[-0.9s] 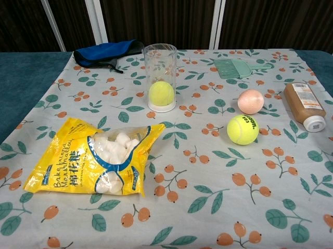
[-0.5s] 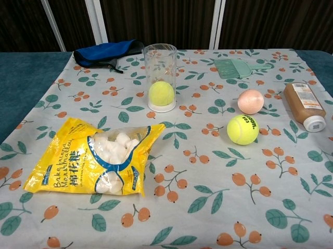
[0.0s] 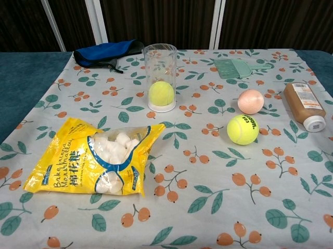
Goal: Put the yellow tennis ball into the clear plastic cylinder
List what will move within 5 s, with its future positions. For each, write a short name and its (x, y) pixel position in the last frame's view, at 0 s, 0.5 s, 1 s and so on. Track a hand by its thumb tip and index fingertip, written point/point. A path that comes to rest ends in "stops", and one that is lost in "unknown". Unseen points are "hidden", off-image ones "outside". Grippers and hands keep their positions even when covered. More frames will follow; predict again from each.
yellow tennis ball with black lettering: (242, 130) (242, 130) (242, 130) (242, 130) (240, 130) (242, 92) (217, 47) (170, 31) (153, 36) (164, 72) (161, 72)
black and silver robot hand: outside outside (310, 138)/(276, 87) (267, 151)/(239, 107) (247, 147)/(230, 118) (240, 108)/(228, 84) (215, 62)/(206, 38) (166, 46)/(161, 21) (149, 50)/(145, 25) (153, 47)/(147, 16) (186, 22)/(180, 3)

